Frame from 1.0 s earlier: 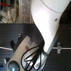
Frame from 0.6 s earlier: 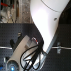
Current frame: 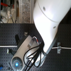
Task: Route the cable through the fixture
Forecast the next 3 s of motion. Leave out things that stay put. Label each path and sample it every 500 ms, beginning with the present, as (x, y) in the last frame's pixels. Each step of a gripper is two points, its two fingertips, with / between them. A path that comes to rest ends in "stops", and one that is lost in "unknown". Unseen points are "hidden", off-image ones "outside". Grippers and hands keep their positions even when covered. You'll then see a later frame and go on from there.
white cable with colored tape: (35, 44) (35, 44) (35, 44) (34, 44) (34, 44) (34, 44) (33, 44)
robot gripper: (30, 45)/(31, 47) (29, 45)/(30, 46) (29, 44)/(29, 46) (28, 44)/(28, 46) (27, 44)/(27, 45) (26, 43)/(26, 44) (25, 42)/(25, 43)

